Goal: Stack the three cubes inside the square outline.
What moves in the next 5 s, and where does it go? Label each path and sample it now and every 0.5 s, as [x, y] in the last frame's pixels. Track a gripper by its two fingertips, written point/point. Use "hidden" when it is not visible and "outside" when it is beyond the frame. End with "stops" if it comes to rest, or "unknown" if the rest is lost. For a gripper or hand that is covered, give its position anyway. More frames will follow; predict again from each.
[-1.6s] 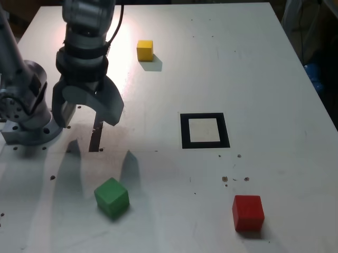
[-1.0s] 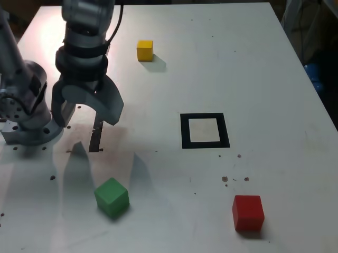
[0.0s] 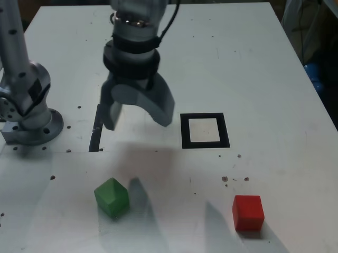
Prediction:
red cube: [248, 213] [248, 213] [248, 213] [248, 213] [248, 213] [247, 213] [235, 185] [210, 133] [205, 116] [205, 119] [203, 123]
gripper: [164, 134]/[116, 121] [206, 151]/[152, 137] [247, 190]/[189, 175] [266, 220]/[211, 204] [250, 230]/[223, 221] [244, 225]/[227, 220] [236, 200]/[220, 195] [212, 145]/[197, 140] [208, 131]/[194, 126] [209, 127]/[195, 124] [220, 140]/[192, 132]

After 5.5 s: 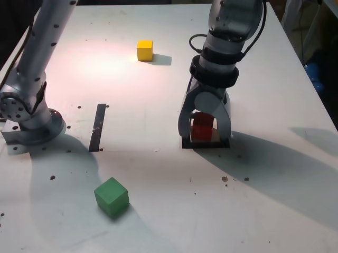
yellow cube: [145, 51] [145, 51] [145, 51] [145, 51] [145, 51] [143, 51] [142, 49] [157, 53] [176, 70] [190, 90] [198, 102]
gripper: [232, 144]/[188, 131] [202, 110]/[160, 97] [180, 70]/[140, 58] [159, 54]/[125, 44] [155, 59]/[130, 51] [141, 57]/[132, 54] [144, 58]/[134, 55] [160, 57]/[149, 53] [182, 78]/[170, 74] [196, 101]/[183, 95] [206, 112]/[193, 107]

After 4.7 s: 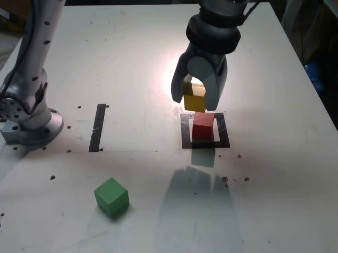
yellow cube: [194, 98] [200, 105] [203, 109] [204, 111] stops
green cube: [112, 198] [112, 198] [112, 198] [112, 198] [112, 198] [112, 198] [112, 198] [112, 198] [109, 196] [106, 187] [139, 145]
gripper: [200, 106]/[187, 101] [206, 115]/[194, 110] [235, 131]/[191, 110] [221, 122]/[178, 101] [191, 132]/[149, 102] [149, 178]/[111, 143] [133, 202]/[100, 167] [124, 205]/[103, 182] [116, 195]/[107, 185] [114, 191]/[105, 181] [143, 146]/[131, 137]

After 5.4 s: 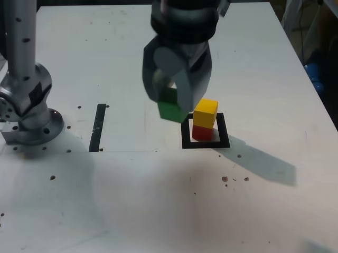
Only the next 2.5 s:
green cube: [173, 104] [187, 99] [201, 94] [206, 96] stops
gripper: [183, 105]/[170, 98] [205, 92]/[192, 87] [219, 97]/[196, 88] [242, 106]/[195, 86] [188, 84]/[142, 65] [154, 115]/[110, 100]

